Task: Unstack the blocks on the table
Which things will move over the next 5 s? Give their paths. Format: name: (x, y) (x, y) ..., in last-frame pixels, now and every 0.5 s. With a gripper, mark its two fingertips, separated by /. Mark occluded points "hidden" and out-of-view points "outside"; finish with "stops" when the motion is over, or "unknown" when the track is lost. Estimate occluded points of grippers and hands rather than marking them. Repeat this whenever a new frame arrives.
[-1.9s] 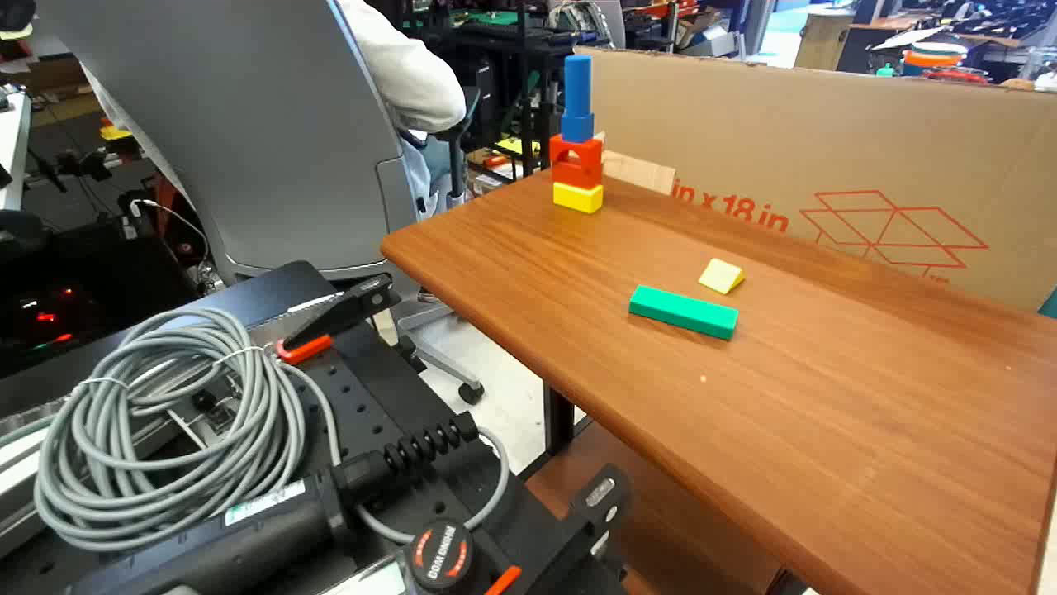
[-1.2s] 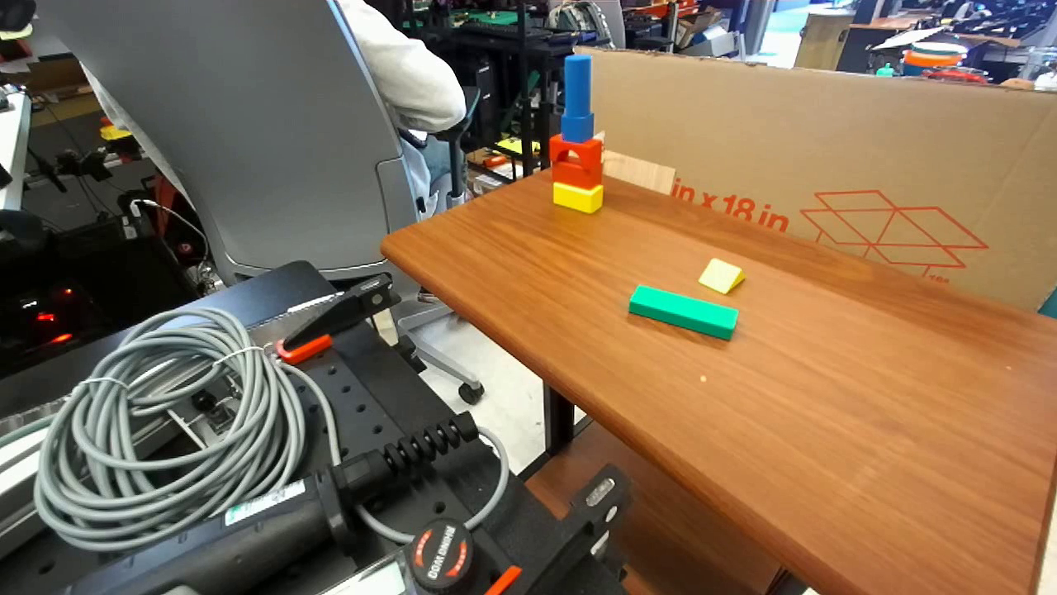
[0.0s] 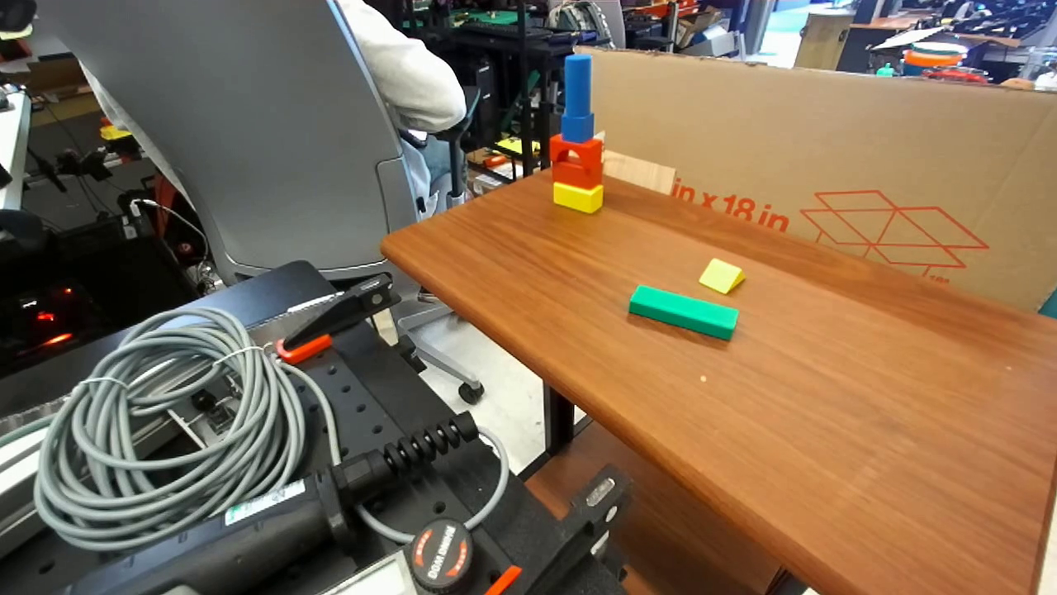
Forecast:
blue cylinder block: (578, 86) (578, 86) (578, 86) (578, 86) (578, 86) (578, 86) (578, 86) (578, 86) (578, 86) (587, 49) (689, 15)
gripper: outside outside outside outside outside outside (616, 25)/(536, 39) (615, 48)/(538, 59) (594, 71)/(558, 75) (597, 31)/(568, 34) outside

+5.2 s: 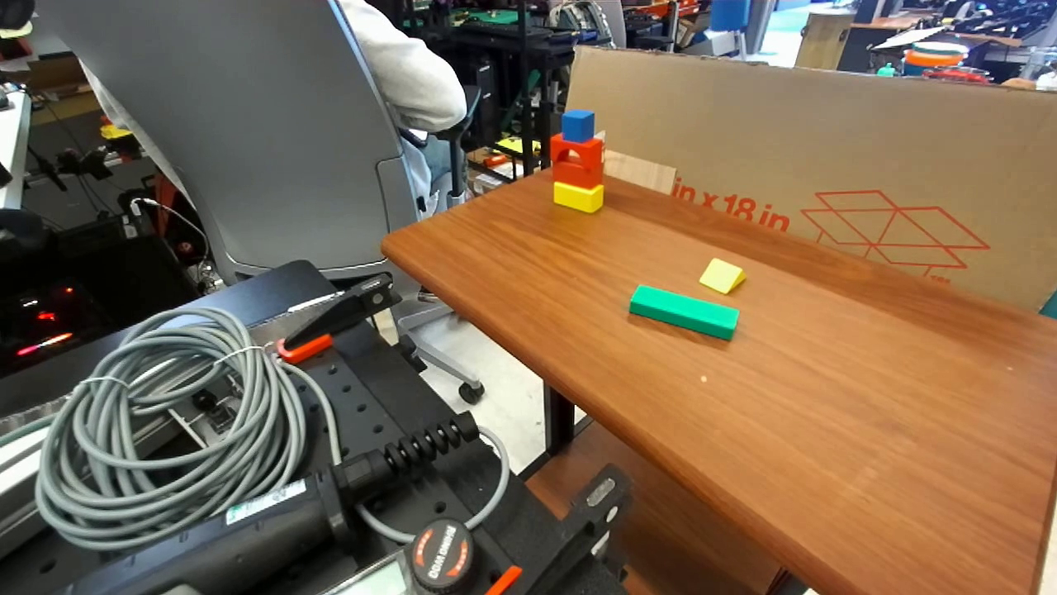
blue cylinder block: (730, 2) (888, 37) (910, 150) (868, 240) (856, 262) (847, 266) stops
gripper: outside (940, 8)/(879, 15) (949, 141)/(892, 138) (897, 243)/(851, 235) (883, 262)/(840, 255) (911, 245)/(821, 231) (962, 68)/(824, 83) outside outside outside/(545, 15) (622, 51)/(541, 63)

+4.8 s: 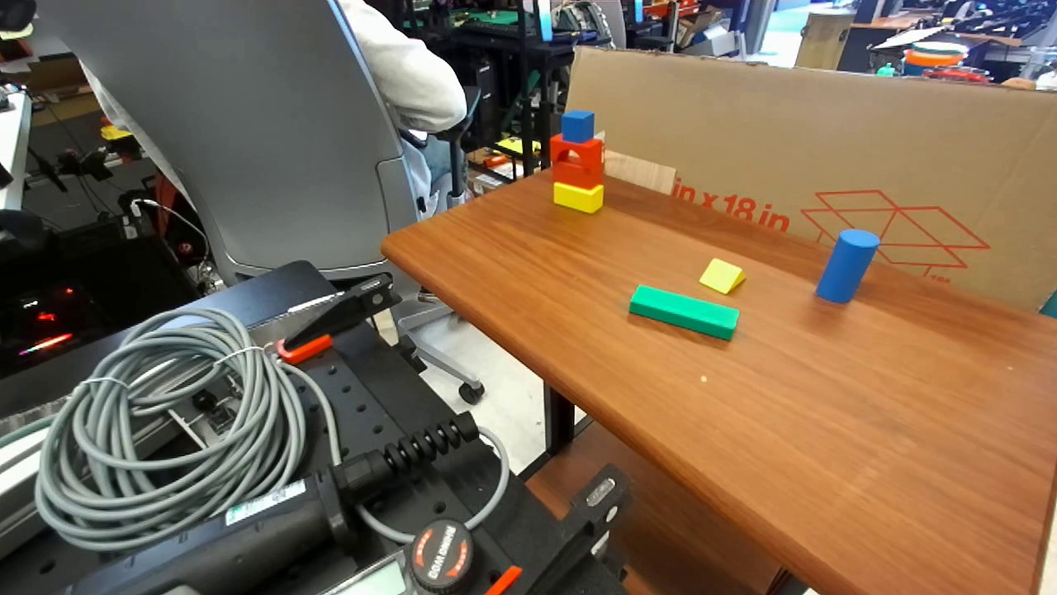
blue cube block: (578, 126) (578, 126) (578, 126) (578, 126) (611, 109) (652, 88) (675, 120) (677, 170) (670, 214) (677, 226) (693, 221)
gripper: (632, 24)/(548, 41) (617, 74)/(540, 82) (618, 95)/(545, 99) (600, 118)/(549, 119) (591, 117)/(566, 118) (653, 79)/(625, 81) (700, 115)/(669, 115) (691, 171)/(661, 170) (685, 217)/(656, 213) (692, 227)/(663, 224) (712, 215)/(682, 215)

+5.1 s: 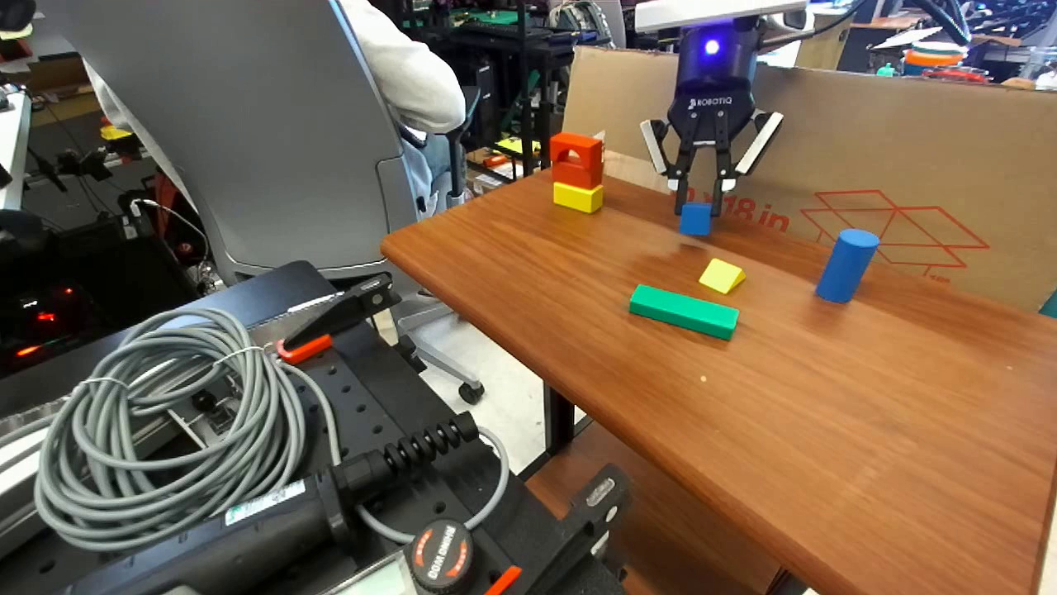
gripper: (713, 217)/(682, 216) (708, 231)/(677, 230) (732, 193)/(672, 195) (726, 54)/(644, 72) (646, 64)/(578, 77) (601, 107)/(538, 116) (593, 136)/(526, 146) (598, 139)/(529, 148) (604, 140)/(536, 144) (604, 145)/(540, 146) (607, 145)/(544, 145)

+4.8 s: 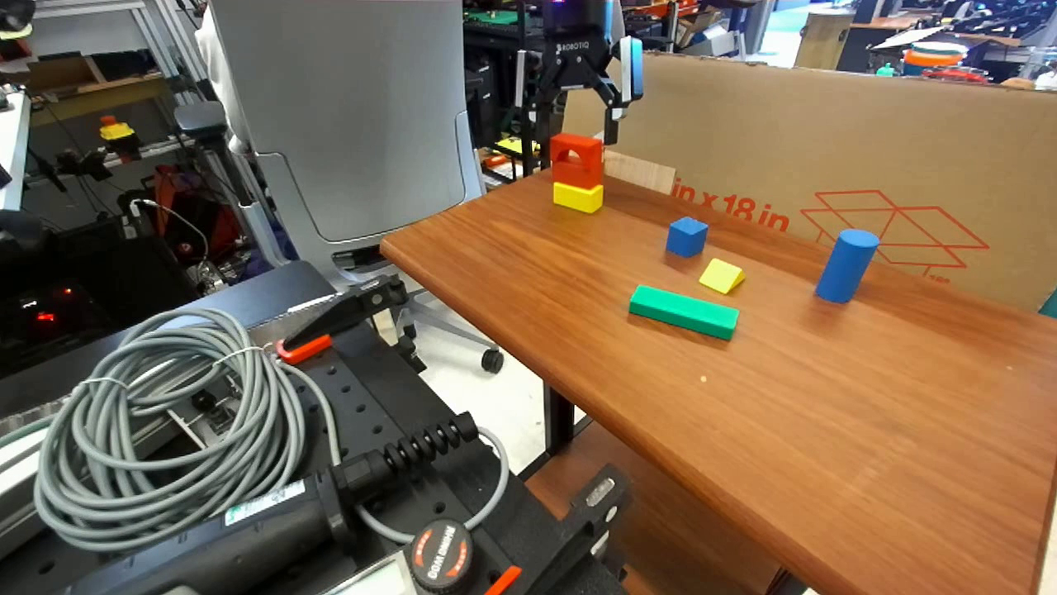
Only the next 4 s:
red-orange arch block: (576, 152) (576, 149) (572, 149) (568, 152) (559, 200) (551, 248) stops
gripper: (608, 144)/(545, 144) (597, 158)/(551, 158) (596, 156)/(552, 157) (586, 158)/(540, 160) (572, 205)/(522, 205) (572, 258)/(520, 254) (580, 264)/(514, 260) (585, 194)/(513, 196) (615, 32)/(519, 42)

